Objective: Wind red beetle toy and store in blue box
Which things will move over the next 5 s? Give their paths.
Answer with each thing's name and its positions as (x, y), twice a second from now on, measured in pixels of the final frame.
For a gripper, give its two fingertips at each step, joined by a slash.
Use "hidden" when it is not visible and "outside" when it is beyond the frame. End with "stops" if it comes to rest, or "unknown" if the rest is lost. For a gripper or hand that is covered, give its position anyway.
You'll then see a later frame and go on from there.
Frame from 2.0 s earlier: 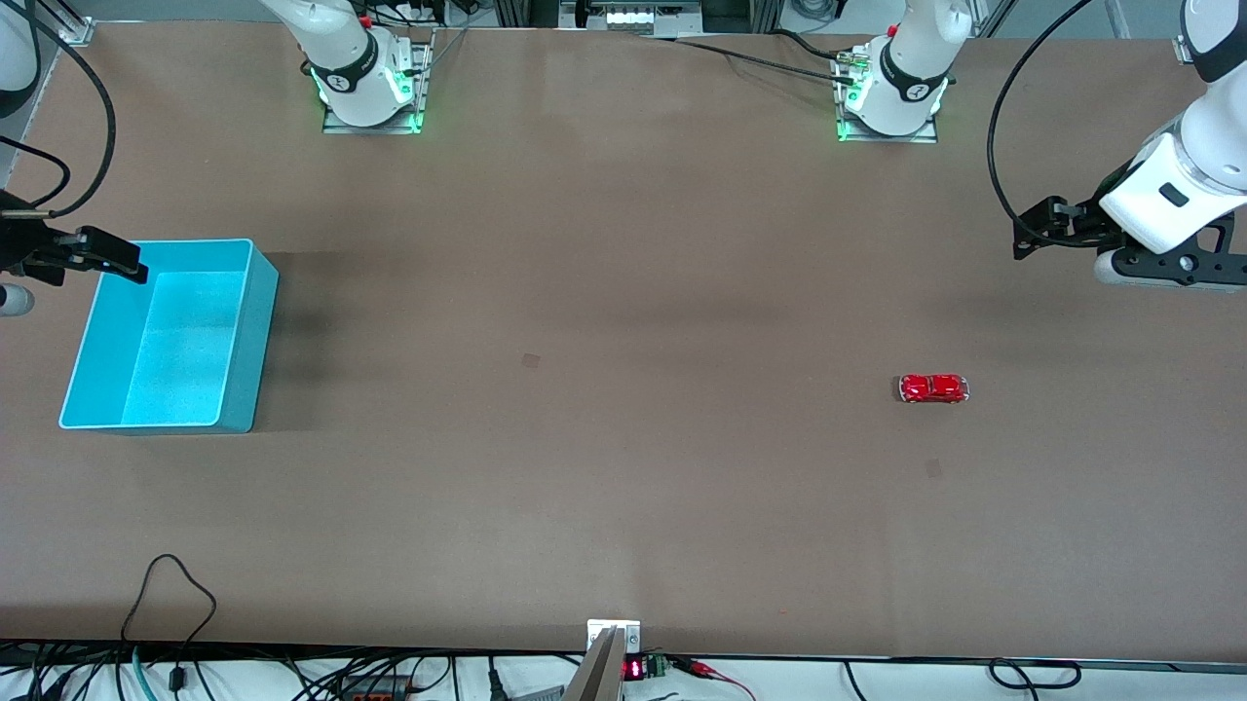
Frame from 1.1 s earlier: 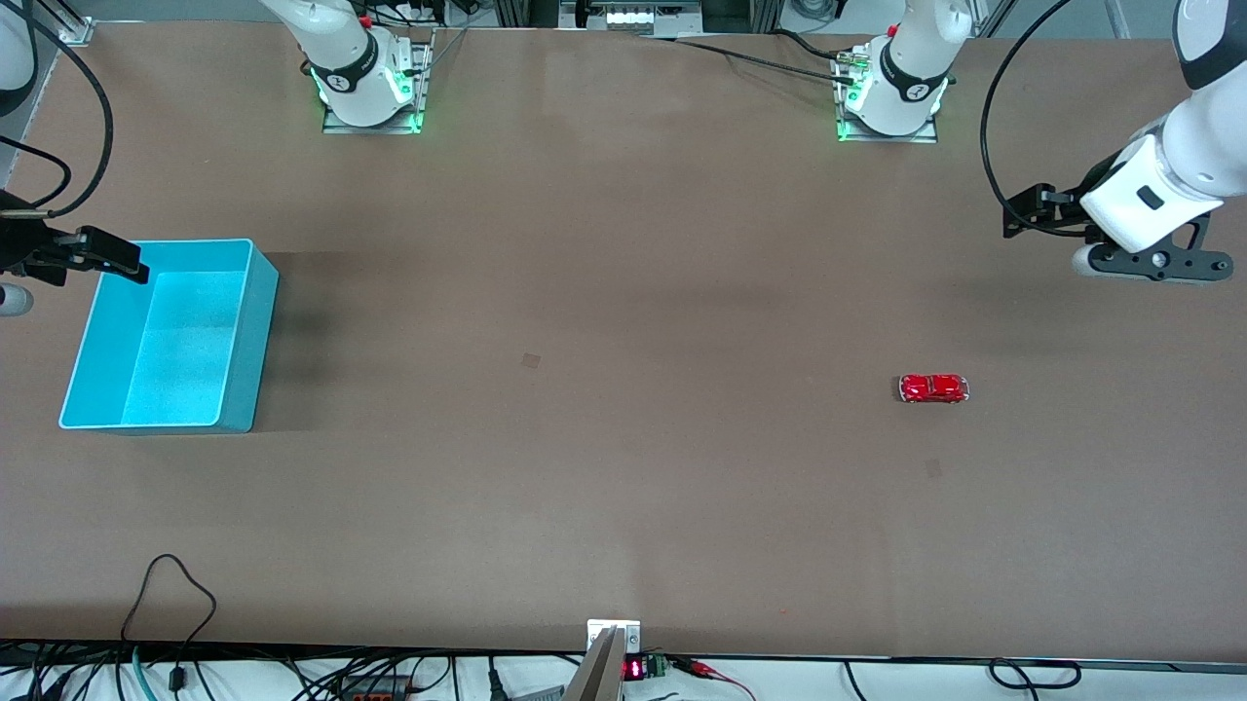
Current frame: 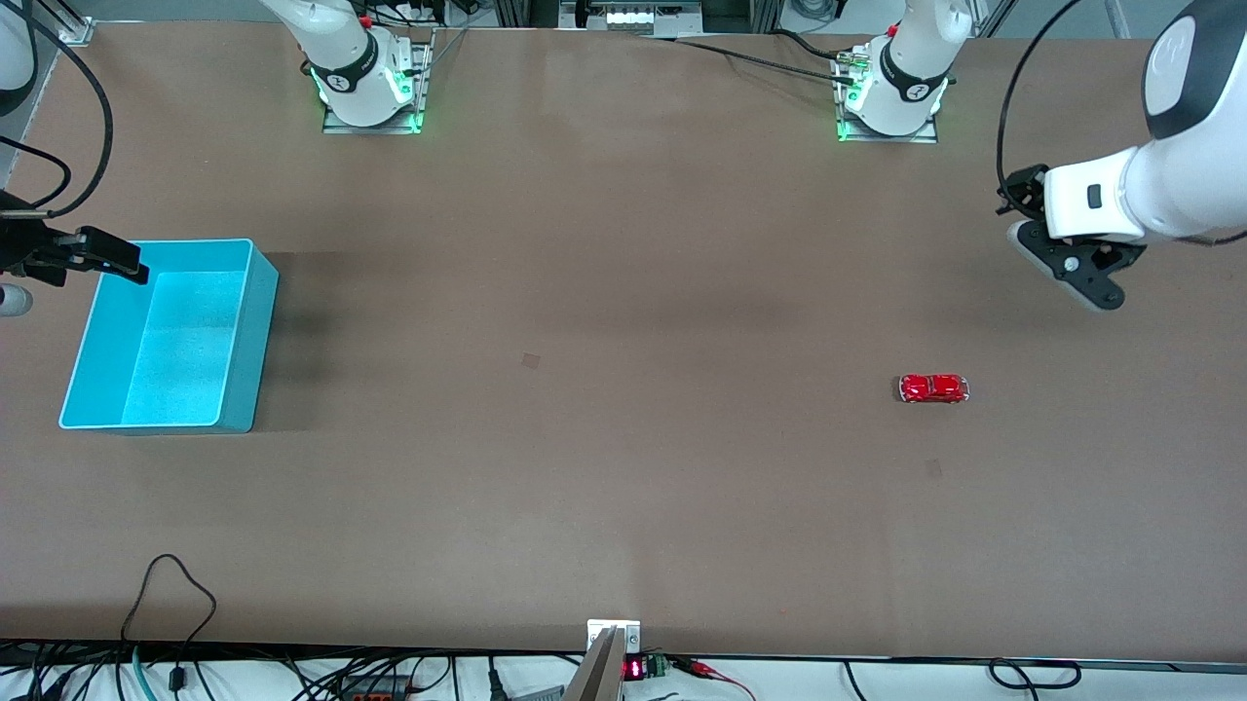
red beetle toy car: (933, 389) (933, 389) (933, 389) (933, 389) (933, 386) (933, 386) (967, 386) (1020, 386) (1004, 381) (884, 364) (763, 347)
robot's left gripper: (1004, 210)/(1058, 254) (1019, 294)/(1049, 353) (969, 340)/(990, 393) (939, 354)/(951, 403) (933, 371)/(936, 393) (933, 371)/(936, 393) (971, 372)/(973, 395) (1026, 371)/(1028, 393) (1046, 373)/(1052, 403) (1061, 349)/(1070, 401) (1073, 325)/(1084, 381)
robot's right gripper: (67, 279)/(142, 277) (62, 278)/(137, 277) (63, 278)/(137, 277) (63, 278)/(137, 277) (63, 278)/(137, 277) (63, 278)/(137, 277) (63, 278)/(138, 277) (65, 278)/(139, 277) (68, 279)/(142, 277) (90, 286)/(161, 283) (144, 286)/(210, 280)

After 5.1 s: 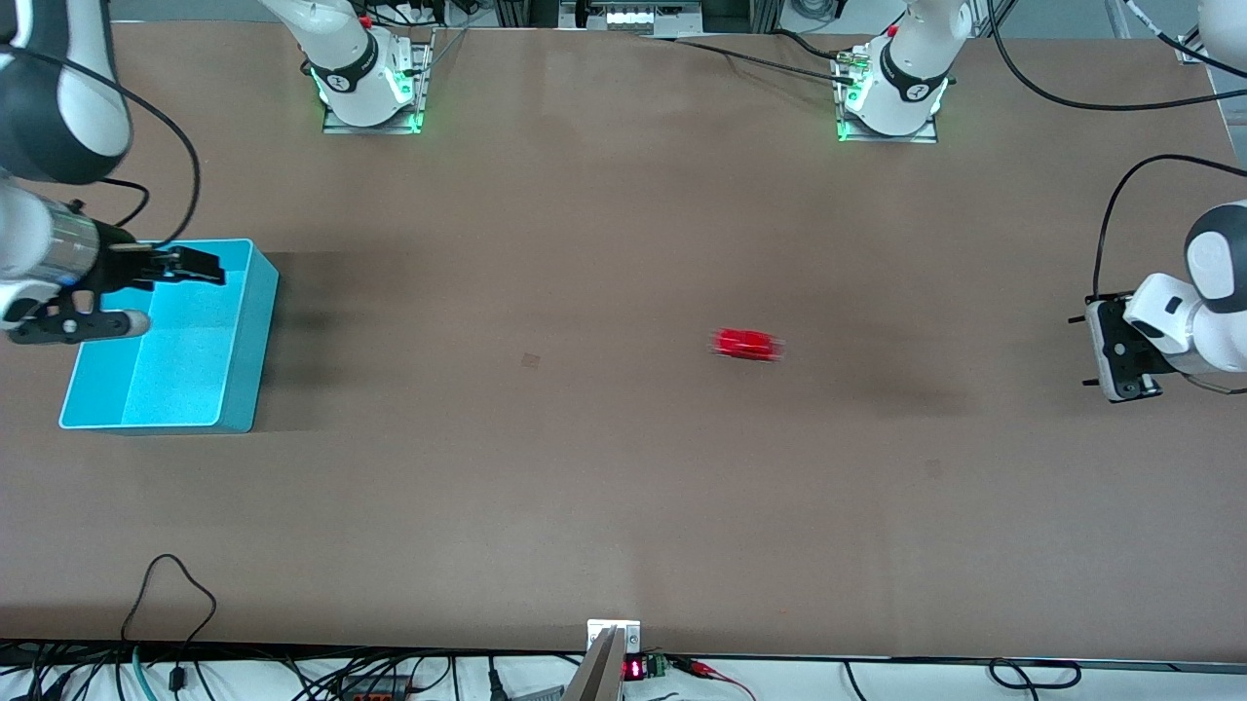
red beetle toy car: (746, 345) (601, 323) (455, 302) (310, 280) (310, 280) (310, 280) (310, 280) (310, 278) (312, 275) (306, 300) (288, 325)
robot's left gripper: (1074, 322)/(1087, 378) (1078, 280)/(1109, 337) (1048, 252)/(1090, 303) (1043, 250)/(1088, 299) (1023, 239)/(1081, 275) (1001, 232)/(1068, 257) (1045, 271)/(1121, 283) (1048, 248)/(1126, 256) (1044, 249)/(1121, 255) stops
robot's right gripper: (154, 284)/(218, 278) (235, 288)/(290, 272) (257, 325)/(292, 281) (281, 319)/(303, 272) (297, 298)/(317, 253) (304, 285)/(326, 243) (306, 285)/(327, 244) (300, 290)/(323, 250) (308, 285)/(318, 266) (295, 312)/(312, 294) (271, 329)/(297, 320)

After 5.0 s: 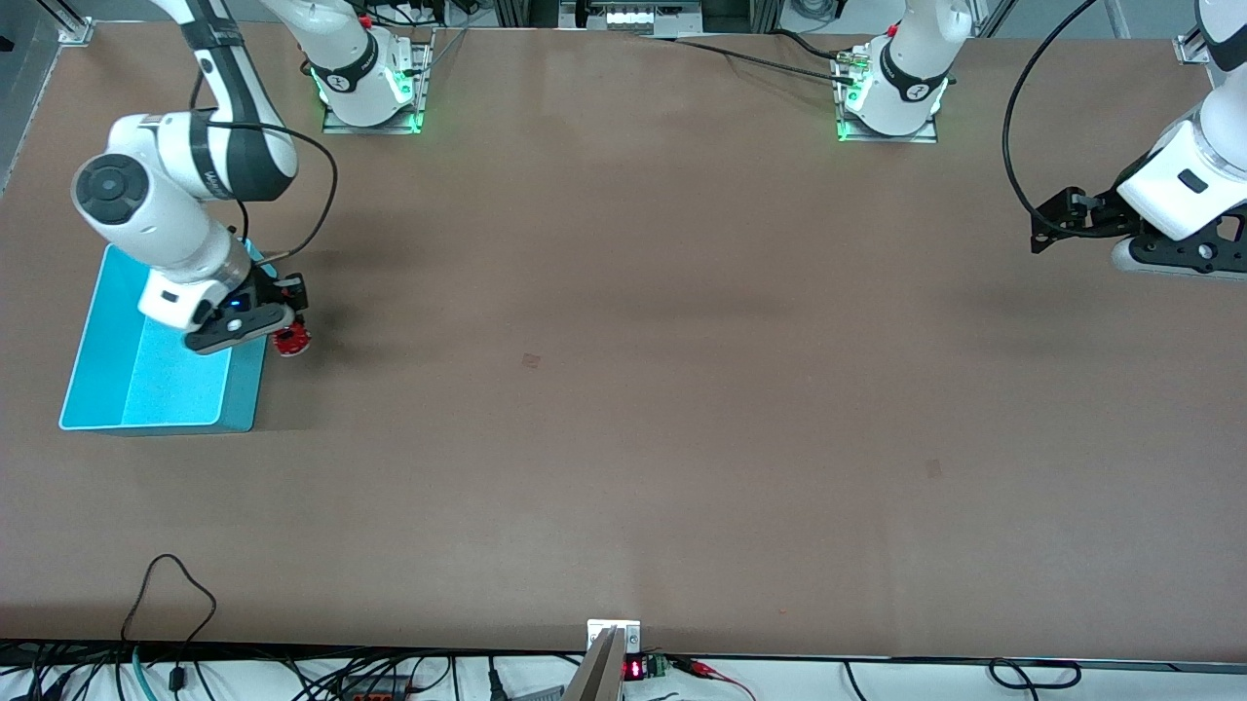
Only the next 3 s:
red beetle toy car: (288, 325) (236, 321) (208, 318) (179, 315) (191, 315) stops
robot's right gripper: (271, 329)/(297, 320) (219, 321)/(247, 320) (155, 304)/(183, 306) (168, 316)/(193, 318) (173, 316)/(205, 318) (137, 332)/(194, 334) (84, 297)/(152, 296)

